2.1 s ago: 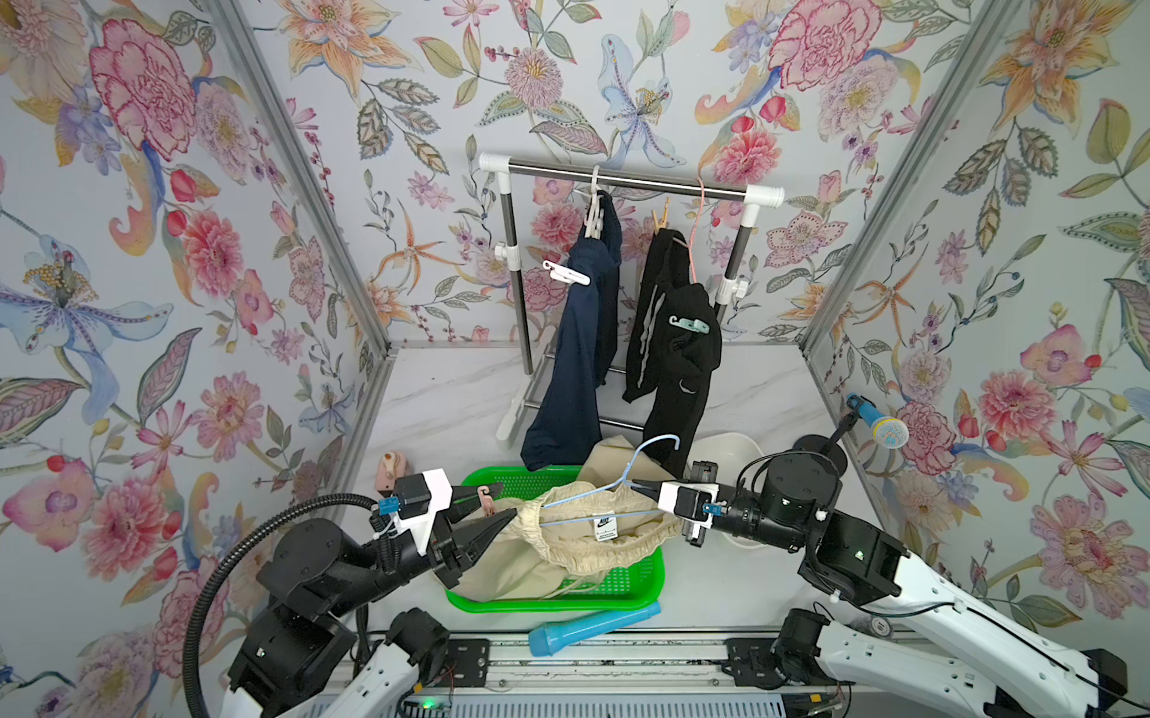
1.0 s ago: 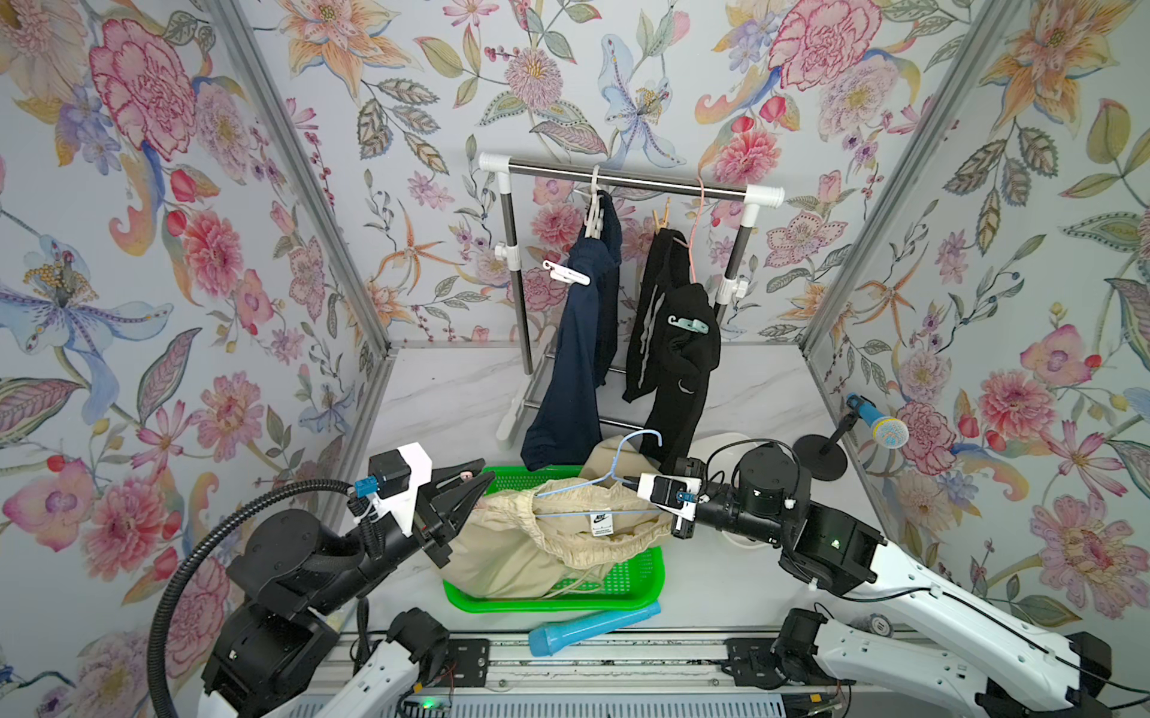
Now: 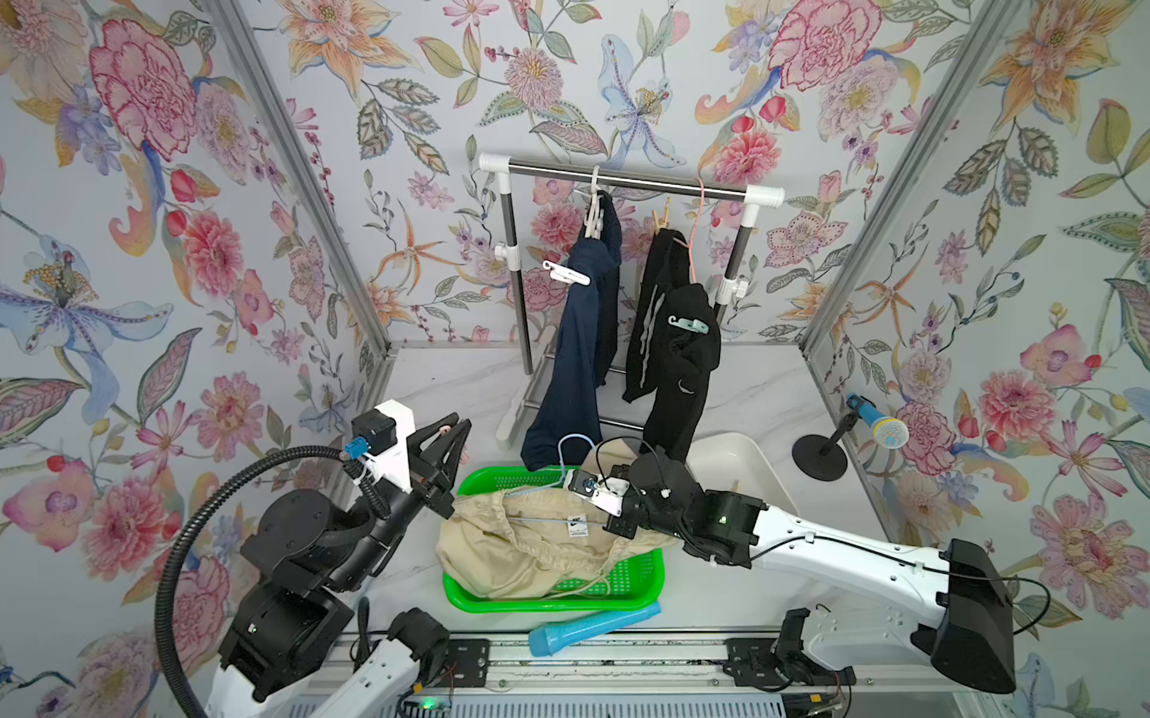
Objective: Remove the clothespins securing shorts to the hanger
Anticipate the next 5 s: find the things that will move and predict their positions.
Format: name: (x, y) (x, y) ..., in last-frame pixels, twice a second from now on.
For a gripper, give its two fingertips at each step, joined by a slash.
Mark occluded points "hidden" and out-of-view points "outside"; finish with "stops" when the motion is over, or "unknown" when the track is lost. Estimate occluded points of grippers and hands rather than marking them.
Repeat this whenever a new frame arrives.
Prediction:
pink clothespin: (446, 434) (482, 431) (505, 436) (510, 451) (512, 451) hidden hidden hidden hidden (707, 439) (709, 460)
robot's left gripper: (461, 417)/(471, 422) (496, 418)/(505, 423) (514, 428)/(522, 432) (520, 434)/(526, 435) (523, 435)/(528, 435) (522, 444)/(527, 443) (522, 448)/(528, 445) (506, 446)/(526, 438) (473, 432)/(510, 421) (504, 430)/(550, 433) (522, 420)/(563, 431)
robot's right gripper: (584, 491)/(585, 488) (591, 500)/(602, 477) (590, 479)/(606, 458) (540, 480)/(560, 455) (508, 478)/(528, 453) (514, 468)/(525, 455) (519, 467)/(523, 462) (520, 464)/(525, 459) (588, 439)/(594, 436) (718, 456)/(725, 456) (749, 491)/(754, 493)

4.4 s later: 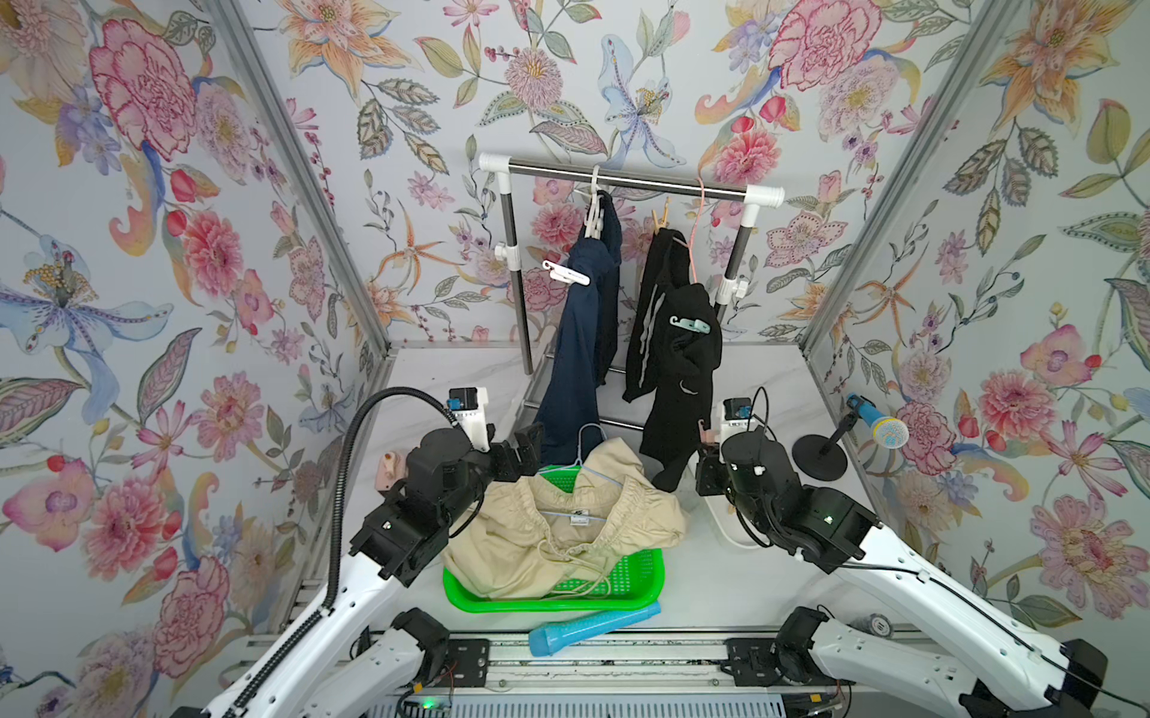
light blue wire hanger: (577, 486) (577, 486) (577, 486) (577, 486) (577, 486) (577, 486) (577, 486) (577, 486) (577, 485) (564, 468) (552, 452)
pink clothespin: (706, 434) (708, 456) (710, 477) (712, 490) (712, 490) (712, 490) (712, 490) (712, 490) (712, 490) hidden hidden
robot's left gripper: (496, 427)/(542, 427) (517, 422)/(561, 431) (539, 423)/(572, 437) (546, 430)/(573, 452) (547, 442)/(572, 465) (551, 442)/(569, 467) (561, 446)/(574, 472) (565, 458)/(572, 473) (568, 460)/(570, 465) (561, 447)/(562, 449) (537, 442)/(539, 444)
robot's right gripper: (700, 446)/(706, 445) (748, 489)/(754, 491) (744, 508)/(750, 510) (744, 509)/(749, 511) (725, 487)/(737, 492) (734, 474)/(753, 483) (747, 465)/(774, 477) (747, 467)/(774, 478) (748, 467)/(773, 477) (743, 468)/(772, 477) (742, 446)/(774, 448)

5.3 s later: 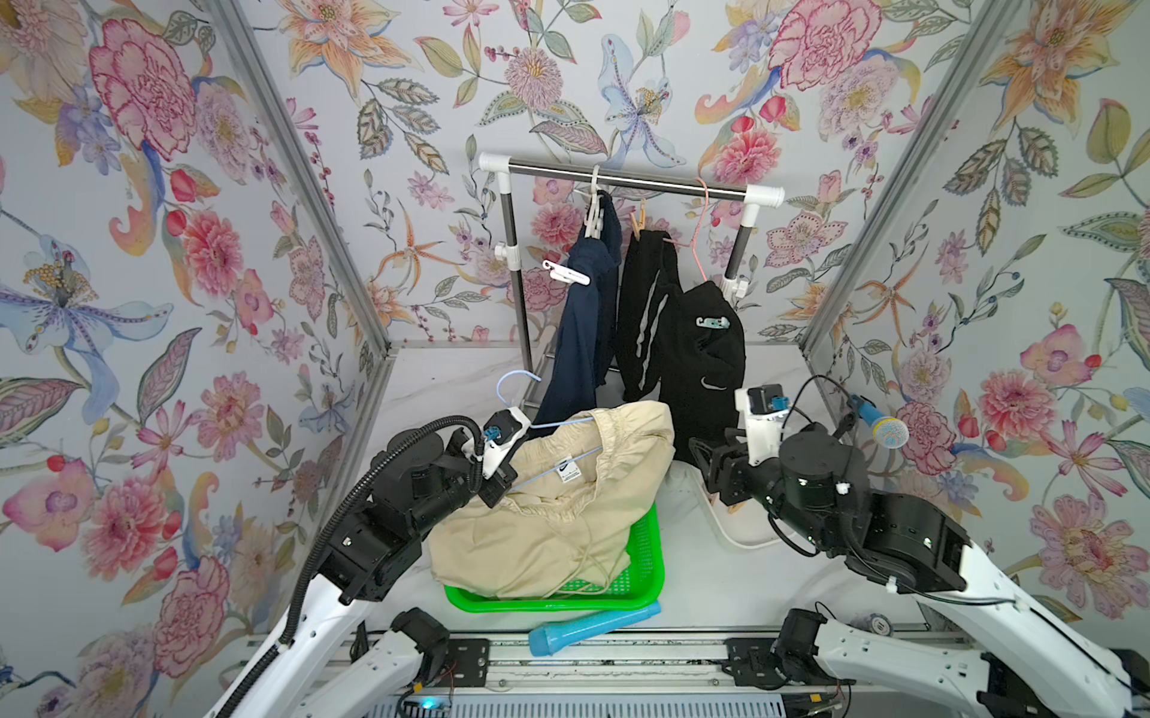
light blue wire hanger: (544, 442) (528, 436) (521, 433) (526, 436) (528, 440) (540, 449) (539, 457) (538, 441) (540, 408) (533, 385) (493, 368)
robot's left gripper: (525, 434)/(527, 436) (511, 434)/(513, 435) (506, 430)/(508, 432) (511, 433)/(513, 435) (510, 440)/(512, 442) (510, 453)/(512, 455) (508, 468)/(510, 470) (498, 456)/(500, 458) (511, 423)/(513, 424) (508, 402)/(511, 403) (463, 391)/(466, 392)
robot's right gripper: (690, 442)/(724, 433) (617, 426)/(651, 410) (574, 422)/(613, 400) (575, 412)/(612, 393) (585, 409)/(603, 400) (622, 401)/(627, 399) (640, 405)/(642, 404) (644, 412)/(645, 412) (620, 426)/(621, 425) (655, 406)/(657, 405) (575, 466)/(576, 464)

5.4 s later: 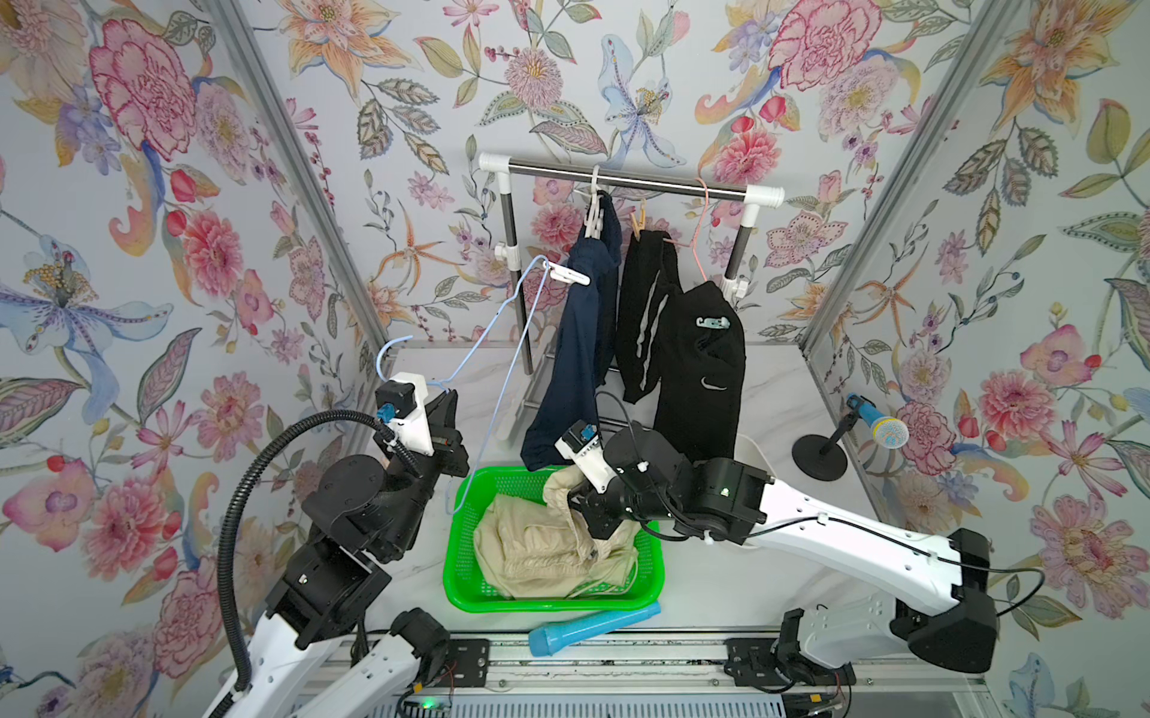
light blue wire hanger: (480, 366) (491, 372) (483, 372) (481, 373) (480, 374) (481, 375) (484, 385) (488, 396) (493, 398) (497, 400) (511, 413)
robot's left gripper: (455, 392)/(457, 393) (466, 391)/(468, 392) (459, 395)/(462, 396) (453, 395)/(455, 395) (455, 394)/(457, 395) (456, 393)/(458, 394) (459, 404)/(461, 404) (463, 408)/(466, 409) (468, 408)/(471, 408) (474, 408)/(476, 409) (486, 404)/(488, 405)
robot's right gripper: (565, 500)/(566, 499) (534, 520)/(535, 519) (485, 559)/(486, 558) (510, 538)/(517, 531) (537, 508)/(559, 488) (599, 464)/(626, 453) (587, 468)/(611, 458) (582, 469)/(584, 468) (603, 523)/(604, 522) (602, 534)/(614, 529) (601, 495)/(624, 484)

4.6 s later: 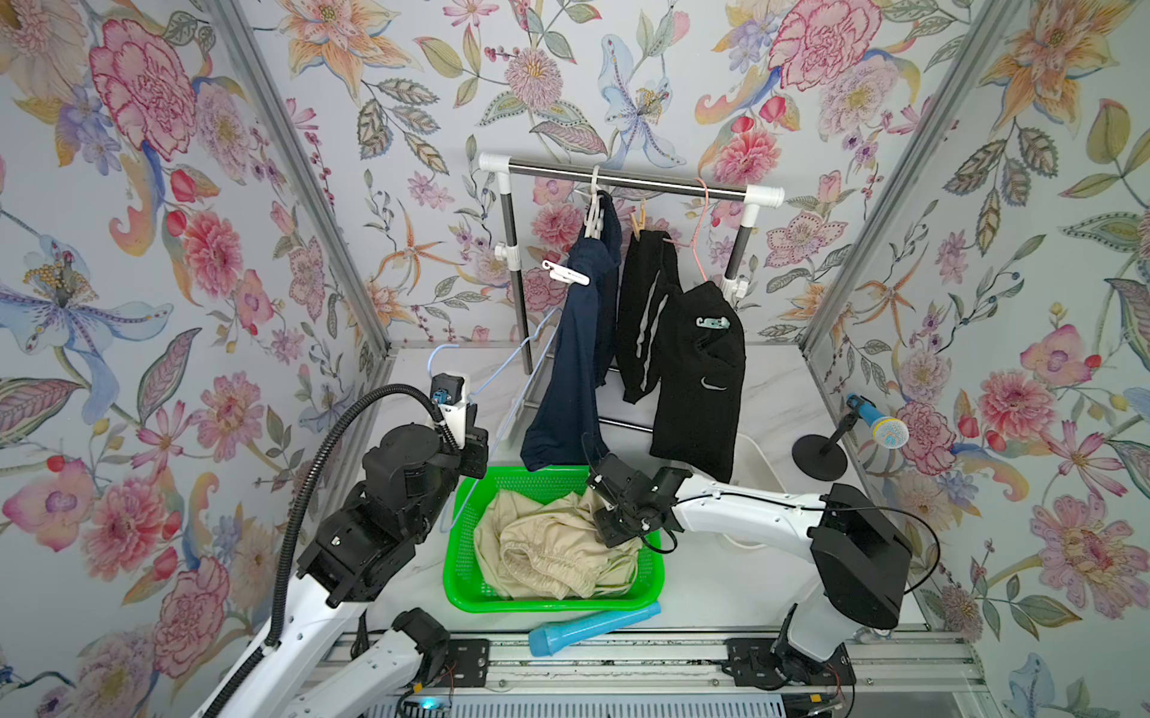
light blue wire hanger: (498, 400) (514, 416) (524, 431) (534, 436) (536, 431) (538, 425) (540, 423) (538, 415) (506, 396) (466, 370) (495, 325)
robot's left gripper: (474, 407)/(476, 408) (498, 412)/(500, 412) (510, 435)/(512, 437) (517, 437)/(519, 439) (522, 433)/(524, 435) (484, 467)/(510, 485) (499, 469)/(512, 477) (509, 473)/(510, 474) (463, 461)/(465, 462) (414, 453)/(416, 453) (445, 388)/(446, 388)
robot's right gripper: (600, 533)/(616, 525) (604, 485)/(627, 474) (567, 430)/(585, 421) (538, 405)/(552, 403) (534, 394)/(534, 394) (542, 390)/(542, 390) (544, 388)/(544, 389) (548, 386)/(548, 387) (551, 389)/(552, 394) (606, 397)/(616, 398) (670, 412)/(696, 411)

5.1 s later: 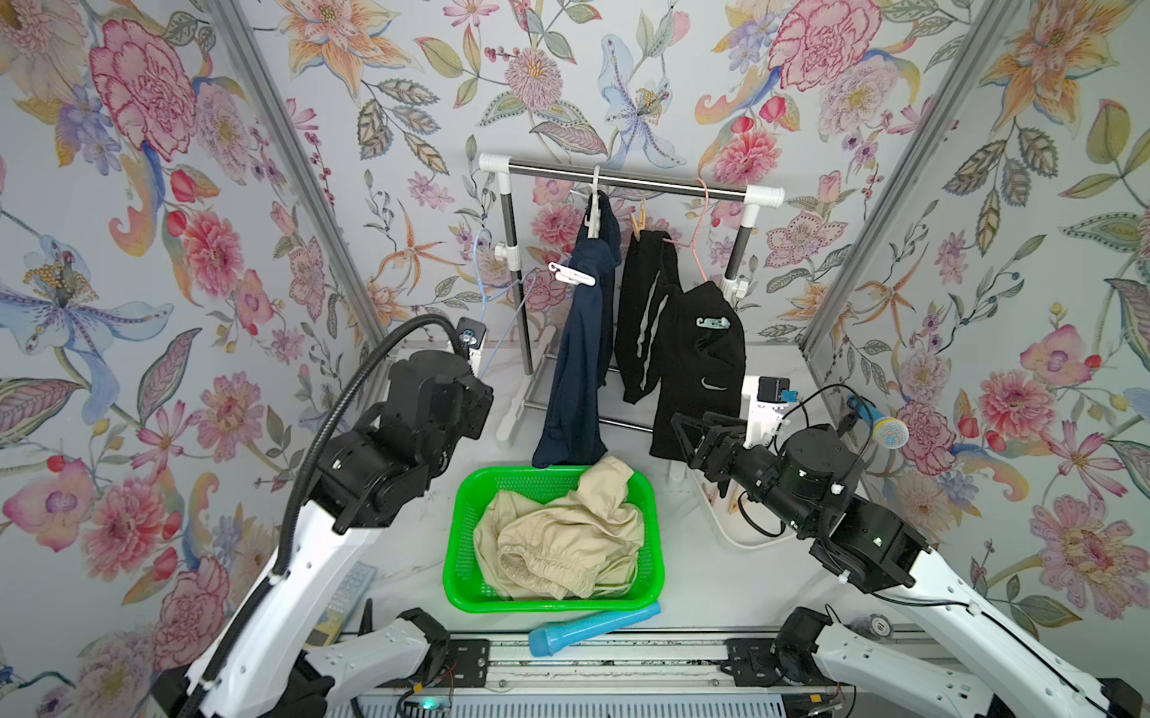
light blue wire hanger: (501, 316) (525, 266) (535, 239) (538, 232) (533, 239) stops
robot's left gripper: (460, 373)/(462, 374) (483, 315)/(485, 316) (506, 265)/(507, 266) (507, 261)/(509, 261) (507, 275)/(511, 277) (465, 272)/(517, 288) (430, 230)/(487, 238) (536, 217)/(570, 225) (567, 220)/(597, 228) (573, 228)/(602, 235) (579, 234)/(603, 239)
robot's right gripper: (674, 417)/(703, 415) (681, 427)/(724, 421) (679, 428)/(723, 422) (679, 428)/(722, 423) (681, 430)/(725, 426) (675, 430)/(721, 427) (675, 434)/(725, 433) (673, 442)/(724, 440) (662, 457)/(712, 454) (666, 459)/(715, 457) (672, 458)/(722, 457)

